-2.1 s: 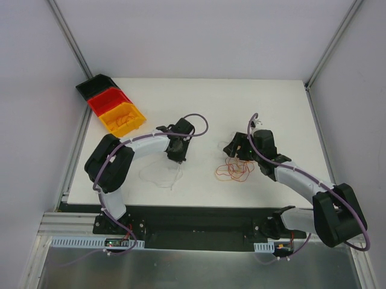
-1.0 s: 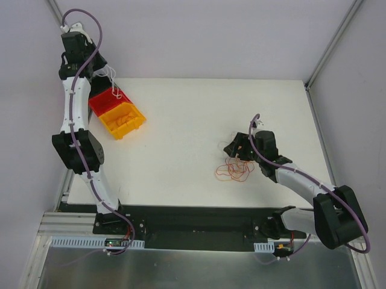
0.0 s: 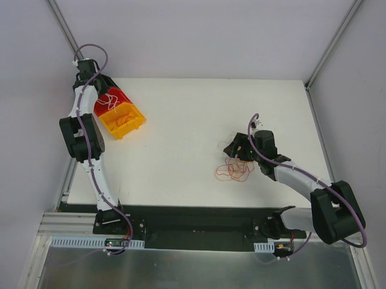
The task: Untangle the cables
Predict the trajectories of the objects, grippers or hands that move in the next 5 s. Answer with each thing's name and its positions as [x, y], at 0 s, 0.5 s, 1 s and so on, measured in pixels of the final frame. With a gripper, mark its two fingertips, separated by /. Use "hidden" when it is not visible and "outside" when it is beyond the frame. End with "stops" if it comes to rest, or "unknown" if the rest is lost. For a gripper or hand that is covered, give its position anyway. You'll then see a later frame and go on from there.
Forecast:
orange cable: [235, 167] [235, 167] [235, 167] [235, 167] [235, 167] [234, 168] [230, 167] [193, 126] [147, 121] [162, 134] [177, 147]
yellow cable: [239, 155] [239, 155] [239, 155] [239, 155] [239, 155] [239, 155] [235, 156] [228, 161] [227, 163] stops
robot's left gripper: [105, 91]/[105, 91] [108, 101]/[109, 101] [102, 100]/[111, 94] [130, 98]/[146, 92] [212, 157]/[221, 162] [226, 167]/[229, 170] [226, 164]/[227, 165] [186, 97]/[186, 97] [159, 83]/[160, 84] [160, 133]/[160, 133] [176, 135]/[177, 135]
robot's right gripper: [225, 150]/[236, 152] [225, 150]/[236, 152] [225, 150]/[236, 152] [233, 158]/[246, 161] [238, 165]/[249, 168] [235, 164]/[245, 167] [228, 167]/[235, 171] [241, 160]/[242, 160] [236, 154]/[240, 156] [232, 154]/[237, 156] [231, 153]/[236, 155]

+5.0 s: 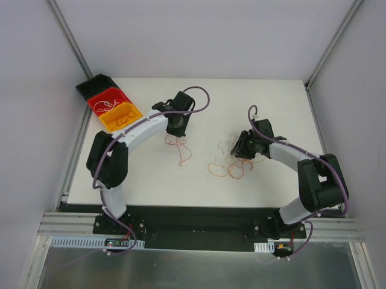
orange cable: [179, 148] [184, 148] [187, 148] [187, 147] [174, 133] [150, 108] [123, 65] [111, 79] [116, 96] [124, 108] [124, 114]
robot's left gripper: [178, 135]/[179, 135] [168, 135]/[184, 141] [171, 138]/[188, 143] [180, 143]/[181, 143] [169, 133]/[170, 133] [135, 94]/[135, 94] [96, 45]/[97, 45] [90, 57]/[91, 57] [103, 94]/[104, 94] [110, 111]/[111, 110] [104, 117]/[105, 117]

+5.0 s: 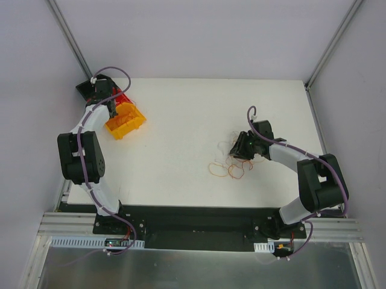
yellow cable: [227, 164] [227, 164] [227, 164] [227, 164] [227, 164] [227, 164] [227, 164] [227, 164] [227, 164] [226, 165] [217, 160]
robot's left gripper: [104, 117]/[105, 116] [95, 117]/[95, 117] [109, 114]/[110, 114] [103, 105]/[121, 102] [117, 113]/[127, 109] [122, 112]/[122, 112] [115, 121]/[116, 121] [111, 114]/[124, 108] [202, 153]/[212, 156] [212, 169]/[216, 171] [203, 167]/[204, 167]
robot's right gripper: [229, 154]/[234, 155] [229, 154]/[234, 156] [229, 154]/[233, 156] [229, 154]/[233, 156] [229, 154]/[233, 156] [229, 154]/[233, 156] [229, 154]/[233, 156] [231, 155]/[238, 158] [241, 161]/[251, 164] [236, 166]/[245, 168] [223, 159]/[228, 161]

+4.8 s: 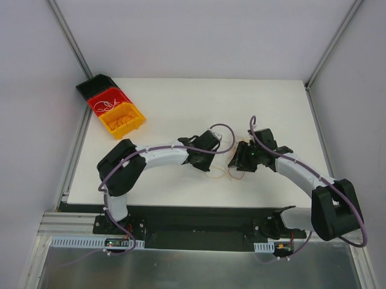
yellow cable: [224, 167] [208, 152] [161, 112] [129, 93] [177, 125] [165, 138] [172, 143] [163, 148] [163, 149] [143, 109] [119, 80]
orange cable: [238, 163] [232, 169] [226, 161] stops
robot's left gripper: [207, 169]/[207, 169] [191, 158]/[192, 159] [106, 85]/[107, 85] [84, 29]/[85, 29] [140, 96]/[141, 96] [152, 128]/[153, 128] [161, 138]/[164, 139] [157, 137]/[176, 141] [165, 137]/[176, 141] [158, 118]/[158, 118] [108, 58]/[109, 58]
robot's right gripper: [229, 166]/[237, 168] [225, 155]/[228, 157] [232, 147]/[238, 151] [238, 143]/[245, 149] [238, 143]/[244, 148] [237, 143]/[243, 148] [235, 144]/[242, 148] [234, 144]/[240, 148] [233, 143]/[239, 147] stops

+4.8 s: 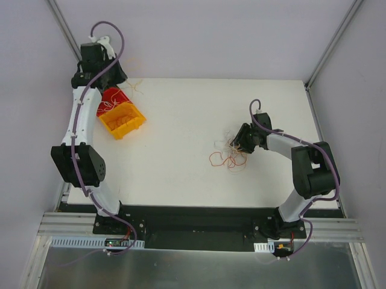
yellow cable: [130, 83] [104, 74] [102, 78] [98, 79] [97, 85] [94, 86] stops
robot's left gripper: [126, 76]/[126, 76] [97, 58]/[98, 58] [92, 71]/[93, 70] [87, 71]/[87, 71] [90, 89]/[91, 88] [85, 93]/[95, 85] [125, 93]/[137, 85] [208, 156]/[217, 160] [218, 151]/[227, 155] [218, 150]/[228, 153] [222, 152]/[229, 154]
robot's right gripper: [231, 145]/[238, 149] [230, 145]/[237, 149] [230, 145]/[236, 149] [229, 144]/[236, 148] [229, 144]/[235, 148] [229, 143]/[235, 147] [227, 144]/[233, 148] [218, 148]/[227, 152] [222, 152]/[232, 155] [231, 153]/[241, 157] [239, 156]/[243, 158]

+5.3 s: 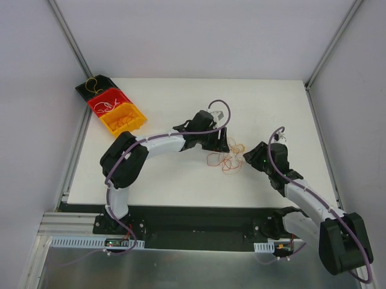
white cable: [226, 146] [226, 147] [224, 149] [197, 128] [186, 120] [194, 102] [165, 81] [154, 83] [158, 81] [151, 68] [149, 89]
orange cable: [225, 161] [225, 161] [224, 161] [195, 171] [161, 174] [180, 162] [195, 144] [174, 152] [169, 158] [179, 164] [181, 162]
yellow cable: [235, 152] [234, 154] [230, 155] [199, 162] [177, 163] [194, 146] [201, 124] [171, 134] [167, 135] [202, 151] [205, 152]
white cable: [229, 155] [229, 155] [228, 157] [200, 165] [173, 174] [187, 170] [196, 160] [179, 161] [175, 162] [189, 167] [189, 167]
robot's left gripper: [219, 149]/[229, 150] [223, 145]/[231, 146] [224, 146]/[225, 147] [200, 106]/[201, 106] [188, 87]/[188, 87] [192, 82]/[193, 82] [130, 37]/[131, 37] [144, 48]/[145, 48] [148, 54]/[149, 54] [111, 34]/[112, 34] [125, 54]/[126, 54]
robot's right gripper: [245, 155]/[250, 158] [238, 155]/[243, 158] [233, 152]/[239, 155] [236, 154]/[240, 157] [211, 151]/[223, 150] [183, 126]/[192, 124] [229, 138]/[241, 142] [193, 140]/[204, 137] [157, 122]/[167, 116] [204, 148]/[213, 148] [227, 140]/[238, 142]

